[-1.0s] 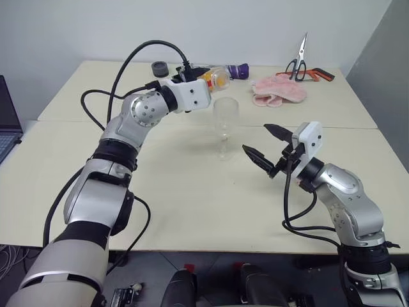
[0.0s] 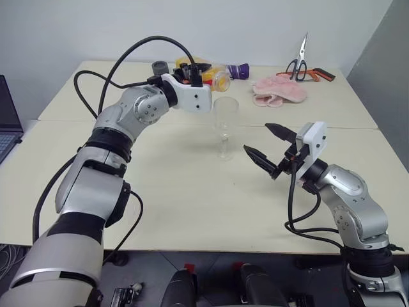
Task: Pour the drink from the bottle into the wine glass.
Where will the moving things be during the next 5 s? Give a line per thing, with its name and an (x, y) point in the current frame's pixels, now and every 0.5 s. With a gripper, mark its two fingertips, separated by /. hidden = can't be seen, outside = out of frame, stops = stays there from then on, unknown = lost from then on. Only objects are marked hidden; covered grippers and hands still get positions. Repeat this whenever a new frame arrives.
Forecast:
clear bottle of orange drink: (201, 72) (200, 70) (197, 68) (197, 66) (196, 64) (195, 63) (195, 62) (194, 61) (194, 64) (194, 67) (172, 85)
left gripper: (212, 65)/(199, 81) (211, 63)/(197, 78) (209, 62)/(195, 77) (209, 59)/(194, 74) (208, 58)/(193, 73) (207, 57)/(192, 72) (208, 57)/(192, 71) (207, 55)/(192, 70) (205, 55)/(193, 72) (203, 54)/(194, 73) (180, 74)/(166, 86)
right gripper: (265, 125)/(243, 145) (265, 125)/(244, 146) (265, 125)/(245, 146) (265, 125)/(245, 146) (265, 125)/(245, 146) (264, 125)/(244, 147) (263, 125)/(243, 147) (263, 126)/(242, 147) (261, 127)/(241, 148) (260, 127)/(240, 149) (247, 132)/(229, 157)

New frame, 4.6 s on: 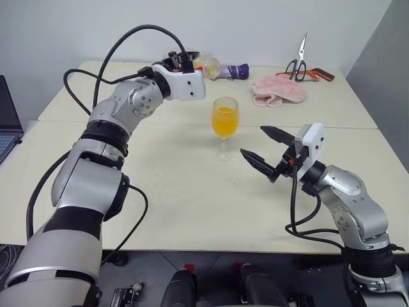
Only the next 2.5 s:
clear bottle of orange drink: (192, 67) (167, 90) (143, 112) (133, 125) stops
left gripper: (199, 52)/(191, 72) (175, 79)/(160, 89) (151, 106)/(129, 106) (141, 119)/(117, 118) (143, 127)/(115, 123) (141, 138)/(114, 134)
right gripper: (260, 127)/(240, 149) (243, 134)/(226, 159) (227, 140)/(212, 168) (219, 143)/(206, 172) (220, 144)/(206, 173) (231, 148)/(217, 175)

